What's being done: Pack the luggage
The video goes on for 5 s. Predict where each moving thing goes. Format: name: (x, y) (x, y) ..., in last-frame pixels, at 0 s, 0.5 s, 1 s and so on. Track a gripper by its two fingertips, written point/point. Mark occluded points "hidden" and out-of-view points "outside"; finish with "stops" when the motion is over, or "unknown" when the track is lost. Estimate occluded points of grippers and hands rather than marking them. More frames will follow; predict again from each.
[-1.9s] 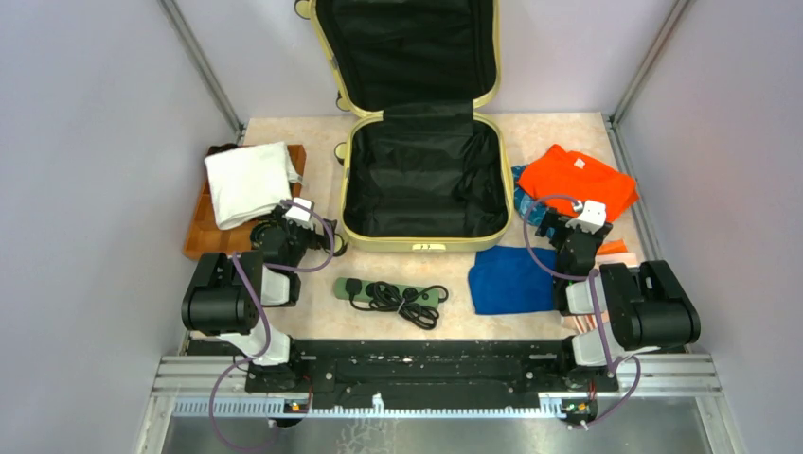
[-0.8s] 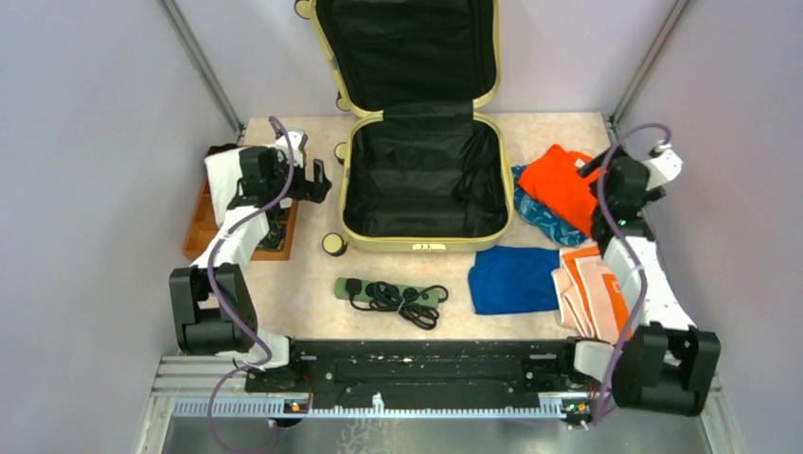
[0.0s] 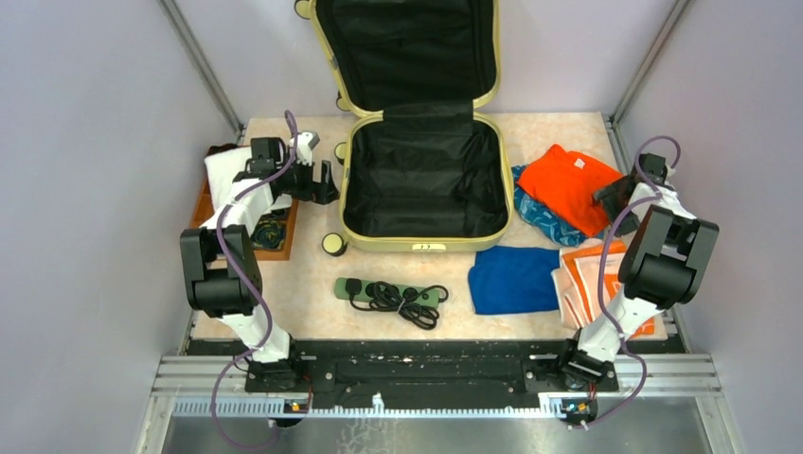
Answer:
robot's right gripper: (595, 207)/(609, 230) (600, 211)/(606, 221) (596, 213)/(602, 222) (577, 214)/(588, 228) (582, 210)/(593, 224) (601, 206)/(619, 233) (597, 205)/(612, 226) (602, 206)/(609, 215) (602, 205)/(613, 219) (604, 209)/(606, 211) (607, 193)/(607, 194)

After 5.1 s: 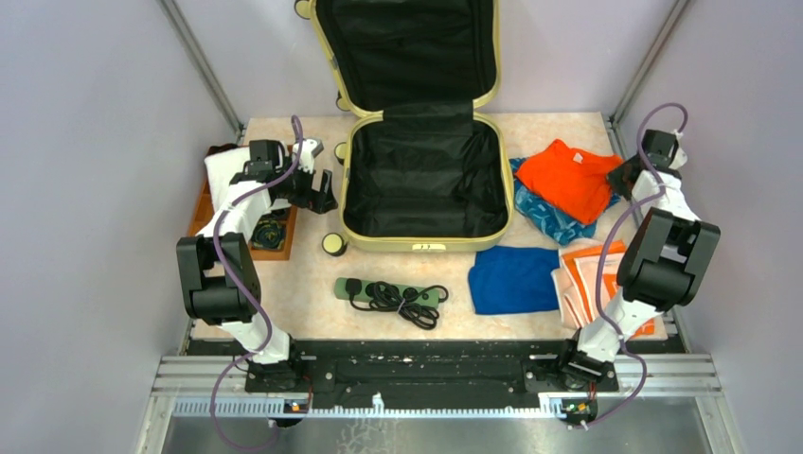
orange shirt: (571, 179) (570, 182) (568, 182) (562, 179) (546, 170) (480, 98) (419, 144) (423, 192) stops
robot's left gripper: (312, 196)/(336, 205) (312, 196)/(336, 206) (312, 196)/(336, 206) (312, 196)/(336, 206) (308, 193)/(333, 202) (295, 187)/(320, 193) stops
robot's right gripper: (609, 184)/(609, 184) (604, 185)/(609, 191) (606, 189)/(608, 191) (597, 181)/(597, 181) (565, 144)/(566, 145) (480, 75)/(481, 75) (404, 128)/(405, 128) (452, 176)/(453, 176) (463, 176)/(489, 176) (436, 169)/(444, 169) (460, 189)/(467, 191)

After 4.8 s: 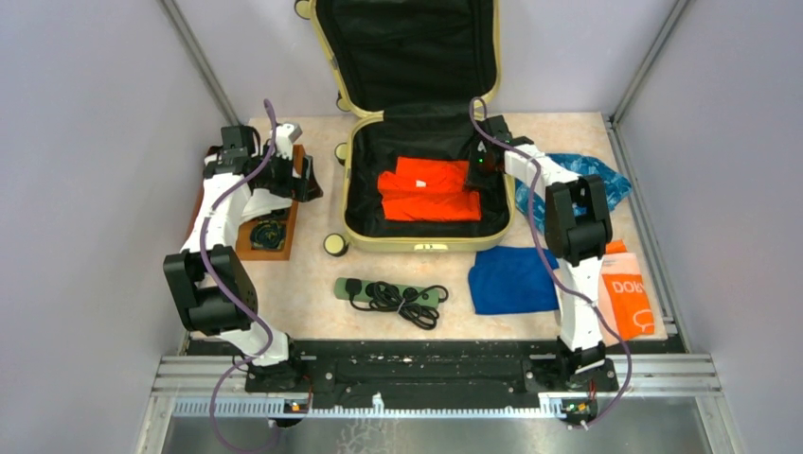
blue patterned garment: (565, 194) (565, 194) (565, 194) (565, 194) (565, 194) (560, 190) (566, 168) (516, 129) (428, 144) (414, 189) (421, 188)
robot's right gripper: (463, 190)/(468, 191) (450, 187)/(458, 189) (470, 157)/(496, 166) (596, 192)/(618, 222) (584, 200)/(604, 227) (579, 197)/(583, 203) (586, 161)/(587, 161) (515, 92)/(516, 92) (418, 98)/(418, 98) (440, 172)/(441, 172) (449, 156)/(478, 159)

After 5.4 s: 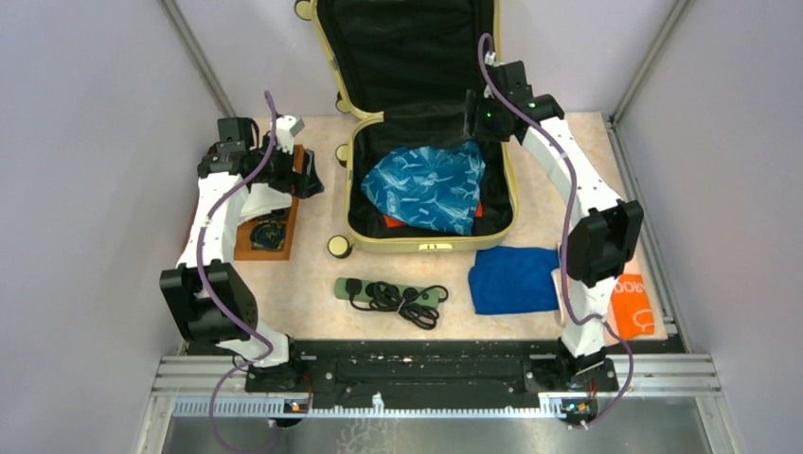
orange and white towel: (607, 291) (607, 291) (607, 291) (607, 291) (607, 291) (607, 291) (607, 291) (605, 287) (595, 252) stops
plain blue folded cloth: (524, 280) (524, 280) (524, 280) (524, 280) (524, 280) (524, 280) (524, 280) (525, 278) (531, 263) stops
robot's right gripper: (463, 137)/(482, 138) (456, 192)/(463, 195) (448, 150)/(464, 155) (420, 178)/(426, 181) (418, 156)/(442, 165) (557, 190)/(590, 213) (591, 249)/(617, 277) (581, 249)/(603, 272) (576, 208)/(591, 225) (578, 208)/(604, 234) (619, 235)/(640, 267)

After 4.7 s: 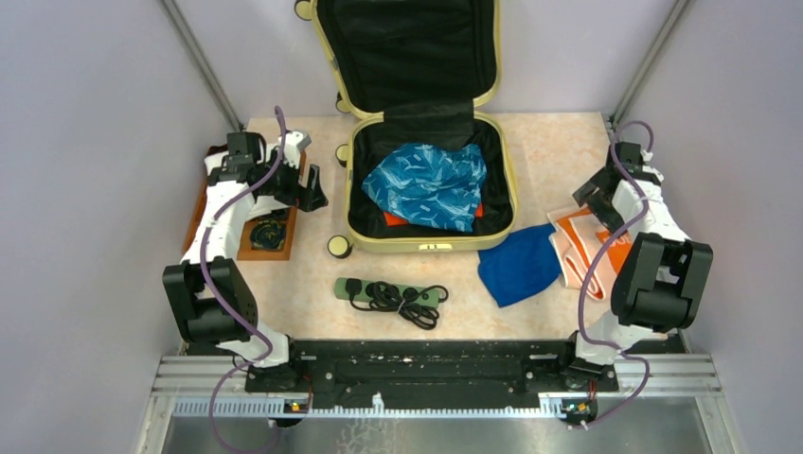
orange and white towel: (596, 250) (595, 248) (594, 247) (593, 247) (593, 247) (590, 238) (590, 234) (585, 216) (564, 167) (442, 126) (408, 164)
robot's left gripper: (302, 191)/(327, 202) (302, 191)/(327, 202) (301, 189)/(325, 200) (301, 187)/(326, 199) (300, 183)/(325, 195) (299, 184)/(324, 196) (298, 184)/(323, 196) (298, 184)/(324, 197) (295, 187)/(321, 200) (286, 187)/(314, 198) (284, 187)/(312, 197)
robot's right gripper: (583, 207)/(609, 233) (621, 245)/(640, 279) (610, 252)/(628, 284) (615, 250)/(632, 283) (628, 257)/(644, 291) (621, 254)/(635, 284) (627, 256)/(627, 257) (624, 207)/(625, 208) (593, 152)/(594, 152) (452, 93)/(453, 93) (424, 174)/(425, 174)

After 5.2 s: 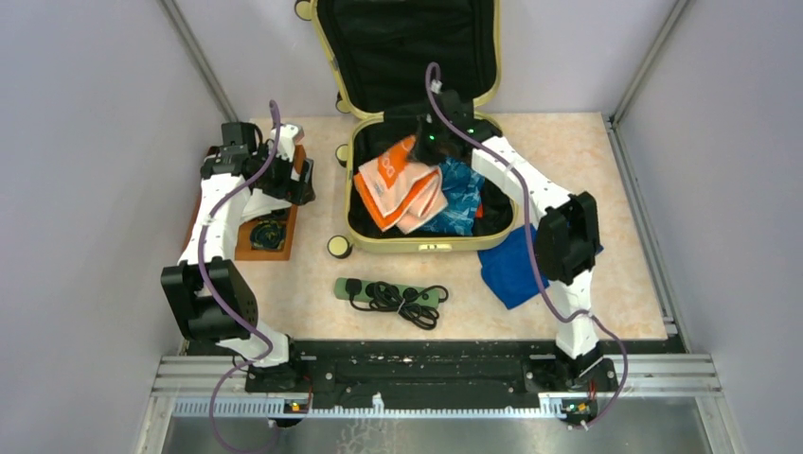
orange and white towel: (400, 186) (353, 184) (405, 202) stops
robot's right gripper: (408, 160)/(409, 160) (352, 161)/(353, 160) (431, 188)/(432, 188) (435, 188)/(436, 188) (429, 178)/(454, 186) (405, 173)/(408, 173) (390, 193)/(407, 202) (510, 174)/(540, 194) (571, 241)/(595, 271) (563, 236)/(581, 265) (575, 230)/(582, 243)

